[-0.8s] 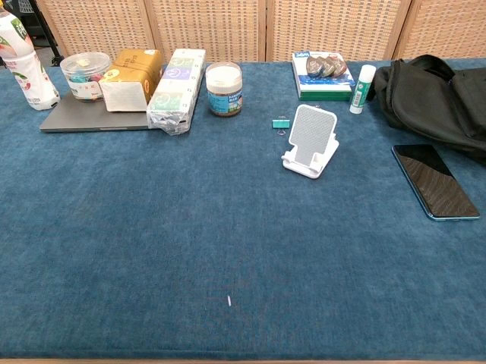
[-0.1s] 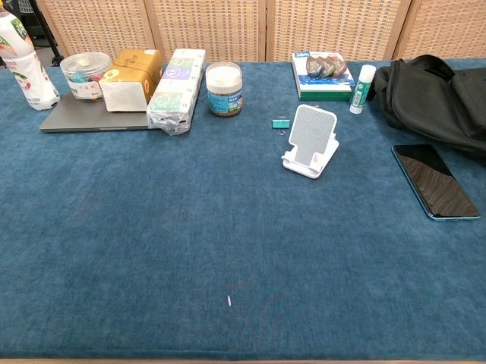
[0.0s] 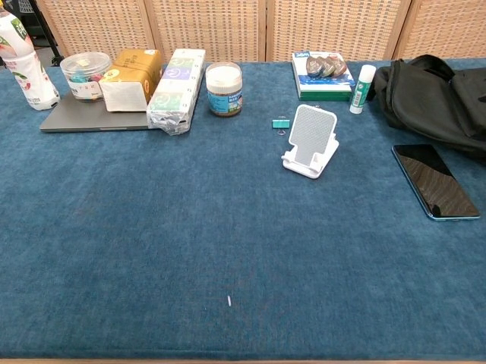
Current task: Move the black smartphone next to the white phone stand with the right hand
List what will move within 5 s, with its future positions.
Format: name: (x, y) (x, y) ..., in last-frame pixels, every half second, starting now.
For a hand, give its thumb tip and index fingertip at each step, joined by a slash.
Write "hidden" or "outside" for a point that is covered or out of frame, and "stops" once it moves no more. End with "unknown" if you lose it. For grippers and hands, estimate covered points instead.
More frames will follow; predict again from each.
black smartphone: (434, 181) (434, 181) (434, 181) (418, 178) (404, 174) (404, 174) (404, 174) (399, 174) (397, 174) (422, 157) (419, 121)
right robot hand: outside (484, 201)/(449, 131) (479, 215)/(420, 149) (448, 216)/(388, 143) (410, 213)/(358, 138) (437, 207)/(371, 151) (458, 202)/(379, 164) (442, 204)/(365, 170) (433, 202)/(363, 173) (444, 184)/(386, 154) (438, 148)/(381, 115)

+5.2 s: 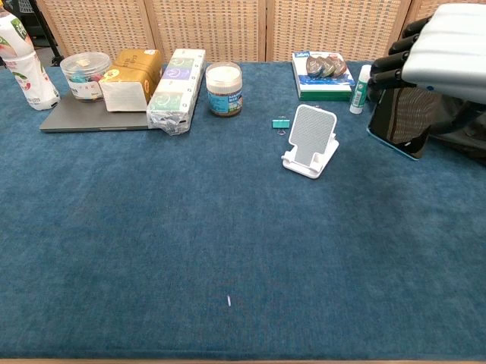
black smartphone: (409, 103) (343, 64) (314, 62) (334, 74) (330, 87) (326, 110) (327, 115) stops
right robot hand: (430, 130)/(370, 96) (366, 93)/(301, 83) (338, 102)/(270, 101) (355, 111)/(295, 105) (350, 125)/(293, 118) (345, 146)/(290, 140) (346, 150)/(290, 144) (349, 155)/(278, 148) (351, 148)/(262, 132) (373, 97)/(304, 68) (406, 44)/(380, 0)

